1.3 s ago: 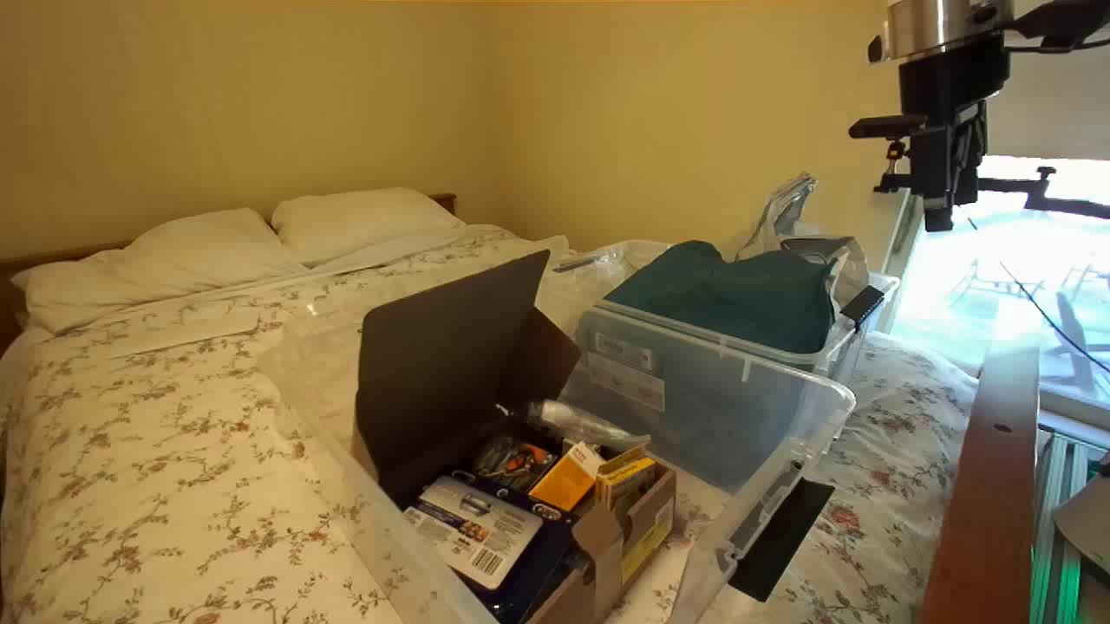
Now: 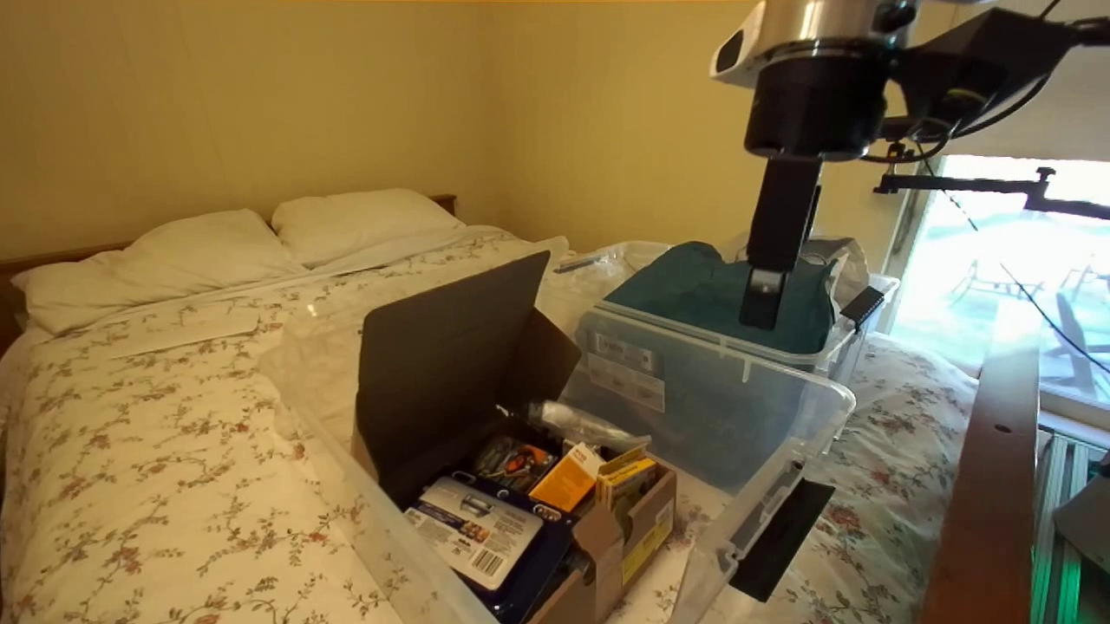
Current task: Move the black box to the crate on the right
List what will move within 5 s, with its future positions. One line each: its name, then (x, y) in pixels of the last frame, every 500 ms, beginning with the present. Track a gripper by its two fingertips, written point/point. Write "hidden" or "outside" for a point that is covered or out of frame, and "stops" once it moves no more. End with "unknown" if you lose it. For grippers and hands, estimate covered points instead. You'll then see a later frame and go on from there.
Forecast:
gripper: (764, 301)/(752, 318) (749, 324)/(739, 346) (670, 428)/(623, 459) (541, 478)/(479, 514) (514, 450)/(452, 480) (542, 476)/(493, 505) (568, 506)/(517, 531) (564, 532)/(499, 538) (534, 550)/(481, 551) (512, 489)/(452, 498) (532, 511)/(470, 529)

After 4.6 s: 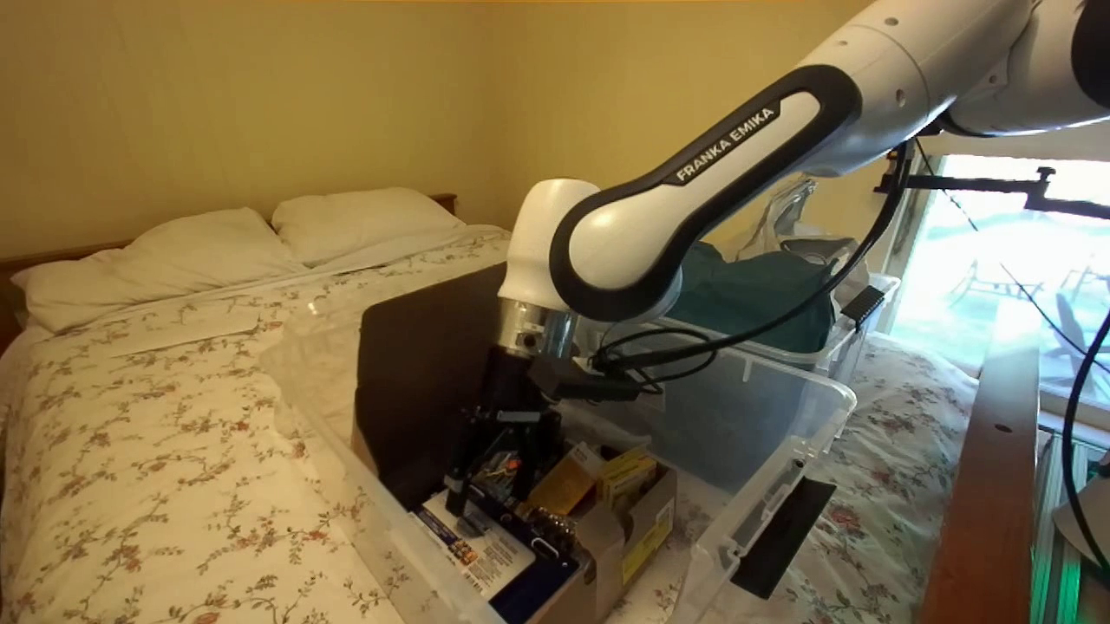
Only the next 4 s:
flat black box with white label: (494, 551) (496, 556) (496, 555) (492, 528) (481, 446) (509, 364) (619, 269) (690, 253) (696, 304)
brown cardboard box with lid: (510, 461) (513, 464) (517, 471) (517, 473) (509, 466) (505, 463) (517, 471) (533, 499) (539, 513)
gripper: (517, 496)/(457, 509) (531, 515)/(468, 531) (527, 539)/(457, 546) (513, 564)/(462, 571) (459, 474)/(439, 472) (512, 347)/(495, 344) (606, 244)/(590, 244) (697, 223)/(682, 228) (692, 301)/(679, 308)

